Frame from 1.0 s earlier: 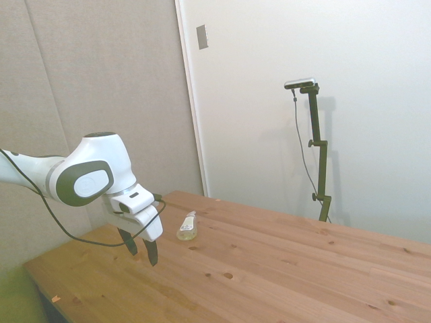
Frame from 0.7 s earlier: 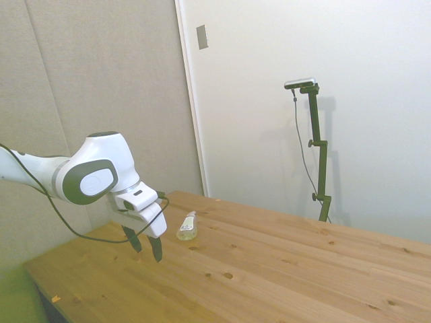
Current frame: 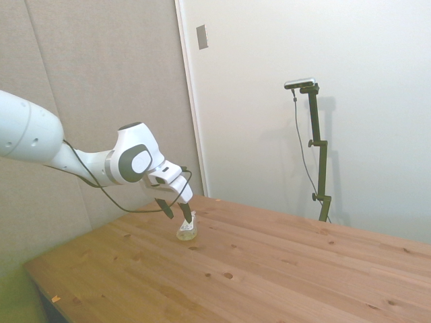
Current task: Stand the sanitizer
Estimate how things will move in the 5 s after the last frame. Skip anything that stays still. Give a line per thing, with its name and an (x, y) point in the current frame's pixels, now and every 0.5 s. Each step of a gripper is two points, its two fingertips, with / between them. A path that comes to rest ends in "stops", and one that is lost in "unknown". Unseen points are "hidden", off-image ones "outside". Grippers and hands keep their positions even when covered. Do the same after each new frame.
clear sanitizer pump bottle: (188, 227) (188, 227) (188, 227) (188, 227) (188, 227) (188, 226) (186, 223) (181, 217) (184, 215) (199, 208) (214, 213)
gripper: (189, 220)/(173, 216) (201, 207)/(186, 203) (202, 209)/(187, 206) (203, 216)/(188, 213) (203, 220)/(188, 217) (203, 221)/(192, 218) (201, 214)/(196, 213) (193, 202)/(189, 202) (194, 200)/(191, 199) (207, 189)/(205, 188) (221, 196)/(219, 195)

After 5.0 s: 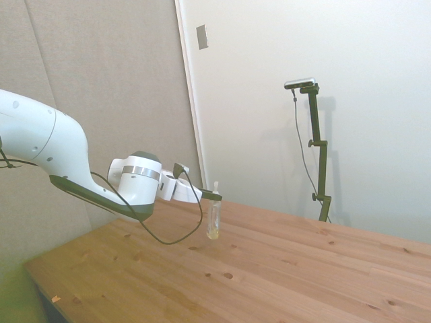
clear sanitizer pump bottle: (214, 213) (230, 205) (237, 213) (238, 217) stops
gripper: (221, 196)/(219, 195) (234, 188)/(232, 187) (241, 196)/(239, 195) (242, 201)/(241, 200) (241, 201)/(239, 199) (242, 204)/(237, 199) (229, 214)/(221, 206) (210, 228)/(200, 217) (182, 247)/(172, 234) (168, 217)/(156, 206) (156, 227)/(141, 212)

